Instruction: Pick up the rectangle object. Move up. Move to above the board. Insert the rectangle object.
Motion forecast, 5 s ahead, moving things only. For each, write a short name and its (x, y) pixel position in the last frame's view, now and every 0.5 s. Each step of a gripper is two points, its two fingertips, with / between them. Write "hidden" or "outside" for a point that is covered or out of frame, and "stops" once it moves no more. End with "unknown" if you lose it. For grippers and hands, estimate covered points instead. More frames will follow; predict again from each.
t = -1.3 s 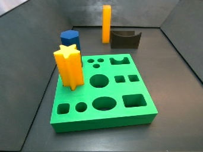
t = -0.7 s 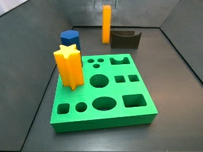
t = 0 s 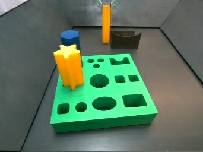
orange rectangular block: (106, 24) (105, 24) (105, 23) (107, 12) (108, 3) (108, 1) (104, 0) (98, 0) (94, 2) (105, 14) (113, 27)
gripper: (111, 14)/(103, 14) (111, 14)/(102, 14) (111, 12)/(102, 12) outside outside outside outside outside outside outside outside

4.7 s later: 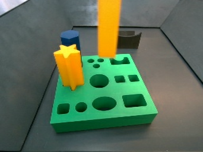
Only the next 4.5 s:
orange rectangular block: (109, 18) (115, 33) (121, 48) (129, 57) (136, 59) (149, 62) (157, 61) (155, 60) (150, 64) (147, 69)
gripper: outside (149, 7)/(121, 7) (143, 25)/(119, 21) (150, 35)/(128, 29) (156, 40)/(136, 32) (172, 42)/(152, 33) (182, 44)/(163, 34) (177, 42)/(161, 34) (169, 47)/(156, 39) (161, 60)/(150, 50)

